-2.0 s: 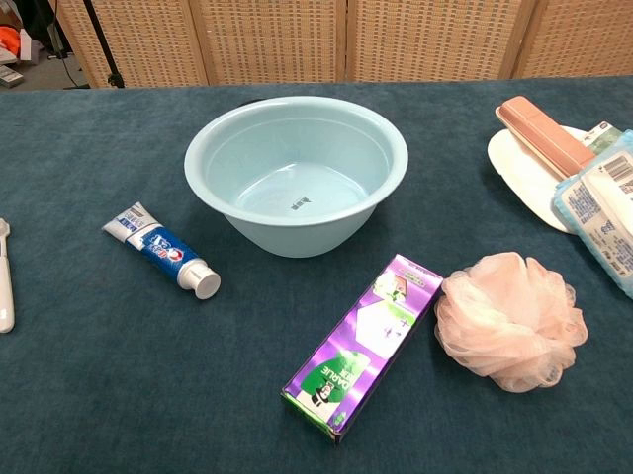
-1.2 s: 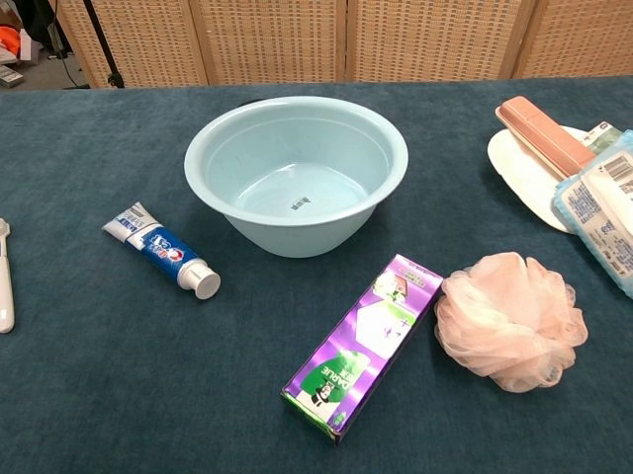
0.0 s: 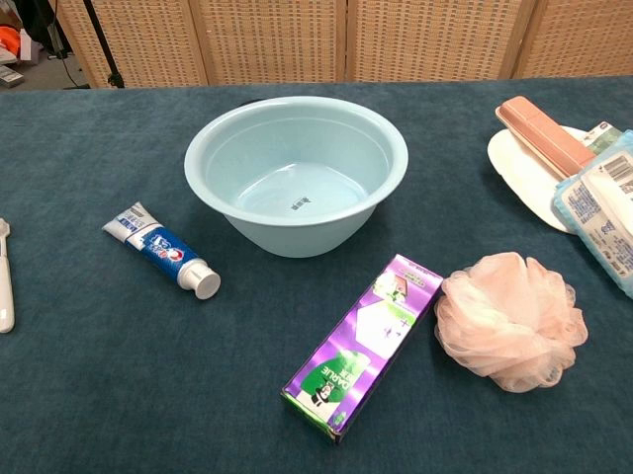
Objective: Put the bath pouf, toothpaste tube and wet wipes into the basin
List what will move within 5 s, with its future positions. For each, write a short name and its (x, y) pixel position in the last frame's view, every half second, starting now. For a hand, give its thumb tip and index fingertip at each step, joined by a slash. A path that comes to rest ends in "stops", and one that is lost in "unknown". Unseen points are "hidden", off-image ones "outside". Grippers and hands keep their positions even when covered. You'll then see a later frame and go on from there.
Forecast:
pink bath pouf: (510, 321) (510, 321) (510, 321) (510, 321) (508, 324) (530, 335) (547, 254) (508, 163) (392, 106) (328, 116) (269, 172)
right robot hand: outside (631, 306)/(594, 156) (601, 343)/(523, 193) (534, 366)/(458, 226) (500, 369)/(450, 289) (498, 354)/(494, 294) (519, 269)/(519, 209) (481, 177)/(484, 116) (365, 119)/(366, 53) (303, 132)/(305, 77) (285, 155)/(238, 70)

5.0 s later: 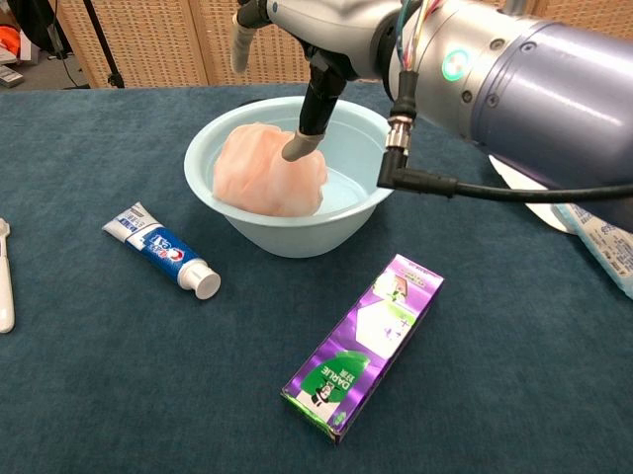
pink bath pouf: (269, 172) (303, 175) (309, 175) stops
left robot hand: outside outside outside outside outside outside (12, 225)/(64, 177) (68, 234)/(123, 191) (99, 249)/(153, 209) (122, 264)/(174, 227) (131, 256)/(167, 230)
right robot hand: (285, 155)/(238, 70) (340, 157)/(291, 70) (491, 152)/(431, 22) (631, 178)/(574, 20) outside outside outside outside outside outside outside

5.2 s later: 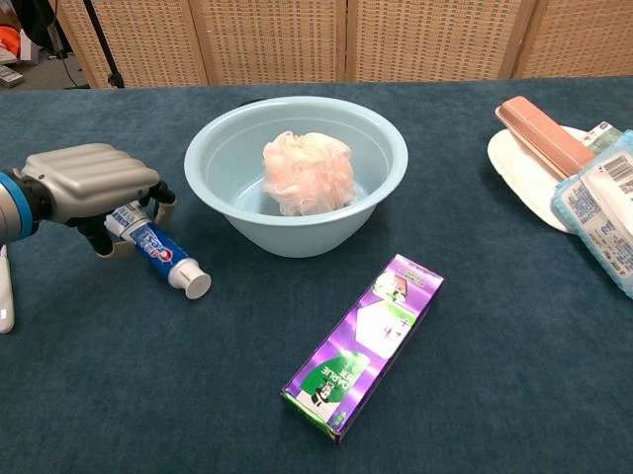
pink bath pouf: (309, 175) (309, 175) (309, 175) (309, 175) (309, 175) (313, 176) (321, 176) (324, 174) stops
blue and white toothpaste tube: (155, 246) (152, 223) (123, 176) (142, 129) (213, 91) (263, 125) (272, 184) stops
left robot hand: (133, 247)/(158, 227) (132, 230)/(152, 205) (99, 182)/(119, 159) (116, 137)/(135, 110) (190, 101)/(203, 71) (240, 112)/(264, 70) (238, 137)/(278, 72) (157, 150)/(204, 69) (41, 169)/(100, 79) outside outside

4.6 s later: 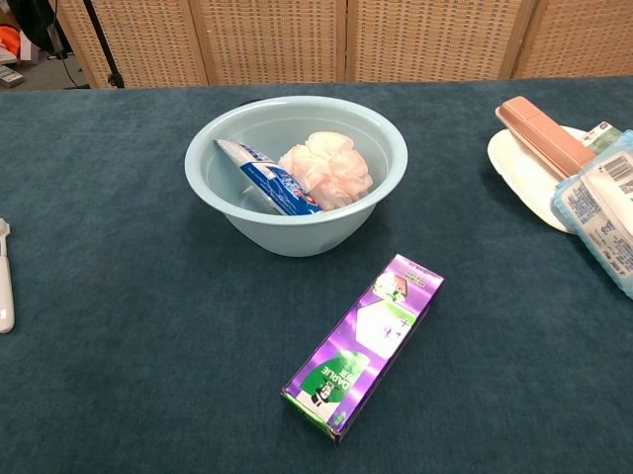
light blue wet wipes pack: (616, 213) (616, 213) (616, 213) (616, 213) (616, 213) (612, 216) (603, 219) (600, 223) (607, 226) (615, 215) (625, 184)
pink toothbrush case: (551, 144) (551, 144) (551, 144) (551, 144) (551, 144) (547, 146) (544, 147) (543, 145) (543, 145) (544, 151) (546, 160)
right robot hand: outside outside outside outside outside (631, 262)/(586, 161) (631, 257)/(567, 167) (631, 255)/(556, 176) (631, 258)/(563, 178) (631, 246)/(577, 166) (631, 211)/(599, 133)

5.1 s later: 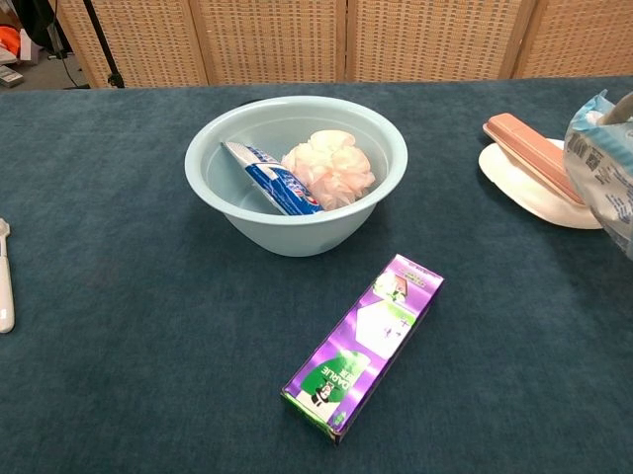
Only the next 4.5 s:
light blue wet wipes pack: (627, 173) (581, 107) (484, 73) (368, 77) (320, 91) (295, 133) (280, 159) stops
right robot hand: (631, 199)/(602, 121) (614, 140)/(558, 42) (523, 104)/(458, 0) (395, 99)/(336, 3) (340, 113)/(285, 23) (367, 107)/(318, 10) (446, 93)/(396, 0) outside outside outside

